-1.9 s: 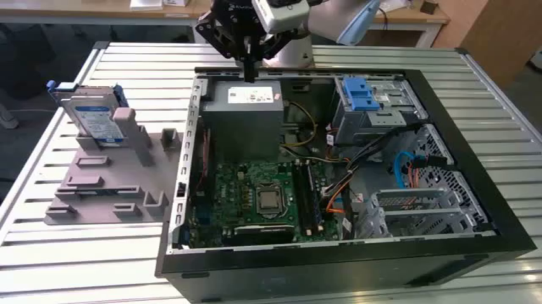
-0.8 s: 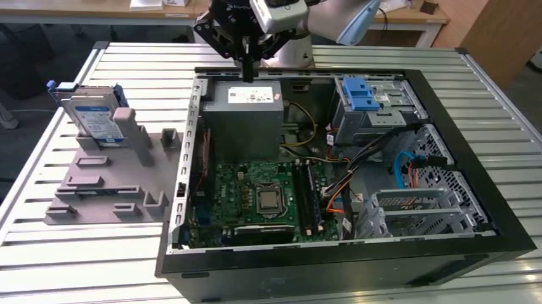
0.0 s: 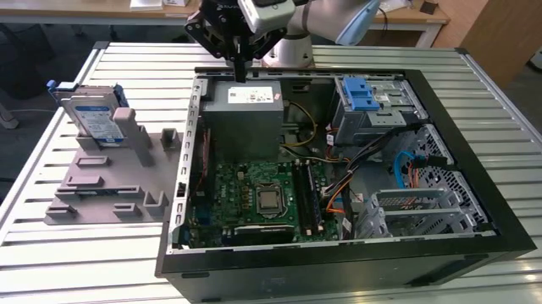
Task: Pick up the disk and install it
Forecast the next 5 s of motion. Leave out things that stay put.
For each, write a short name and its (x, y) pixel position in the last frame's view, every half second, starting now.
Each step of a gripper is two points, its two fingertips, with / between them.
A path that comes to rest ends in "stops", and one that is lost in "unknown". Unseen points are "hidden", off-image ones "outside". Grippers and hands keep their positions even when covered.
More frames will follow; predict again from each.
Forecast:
gripper: (243, 82)/(243, 82) (237, 81)/(237, 81) (230, 81)/(229, 81) (223, 81)/(223, 81) (218, 81)/(217, 81) (212, 81)/(212, 81) (207, 81)/(206, 81) (201, 81)/(201, 81) (196, 81)/(196, 81) (190, 81)/(190, 81) (184, 81)/(183, 81)

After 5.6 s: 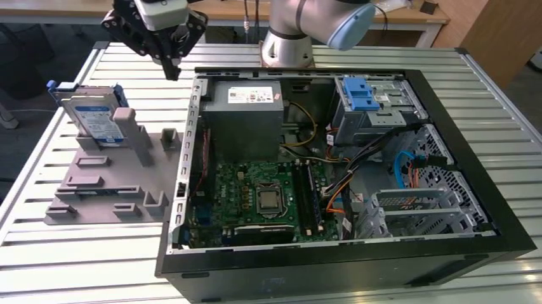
gripper: (177, 80)/(176, 80) (171, 79)/(170, 79) (165, 78)/(165, 78) (159, 77)/(159, 77) (152, 77)/(151, 77) (147, 78)/(147, 78) (145, 78)/(145, 78) (139, 77)/(138, 77) (130, 77)/(130, 77) (121, 77)/(121, 77) (115, 77)/(114, 77)

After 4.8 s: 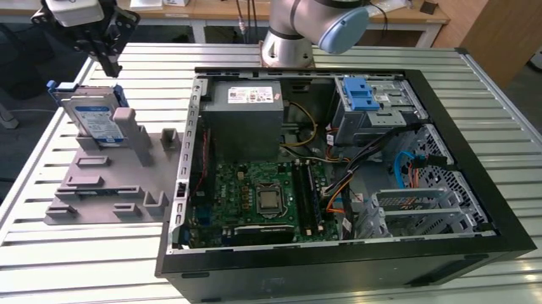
gripper: (118, 77)/(117, 77) (111, 77)/(110, 77) (104, 78)/(104, 78) (100, 77)/(99, 77) (95, 76)/(94, 76) (91, 75)/(90, 75) (87, 75)/(87, 75) (83, 74)/(82, 74) (78, 74)/(78, 74) (73, 73)/(73, 73) (68, 73)/(68, 73)

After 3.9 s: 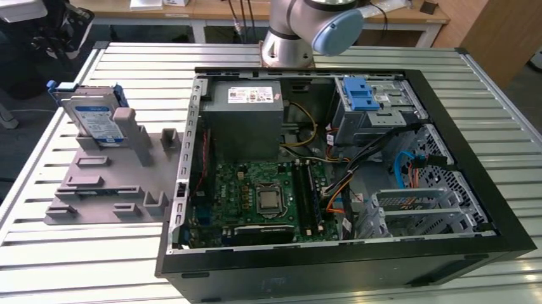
gripper: (79, 74)/(78, 74) (74, 73)/(74, 73) (69, 73)/(69, 73) (64, 74)/(64, 74) (60, 74)/(60, 74) (58, 74)/(57, 74) stops

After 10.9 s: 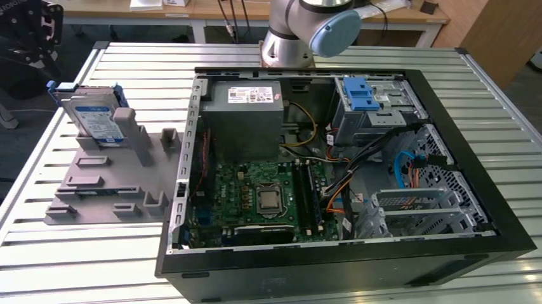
gripper: (58, 80)/(58, 80) (58, 81)/(58, 81) (59, 81)/(58, 82) (59, 82)/(59, 82) (62, 79)/(59, 83) (68, 78)/(58, 90) (72, 76)/(58, 95) (75, 79)/(60, 99) (77, 82)/(62, 103) (78, 85)/(64, 106) (79, 87)/(66, 108)

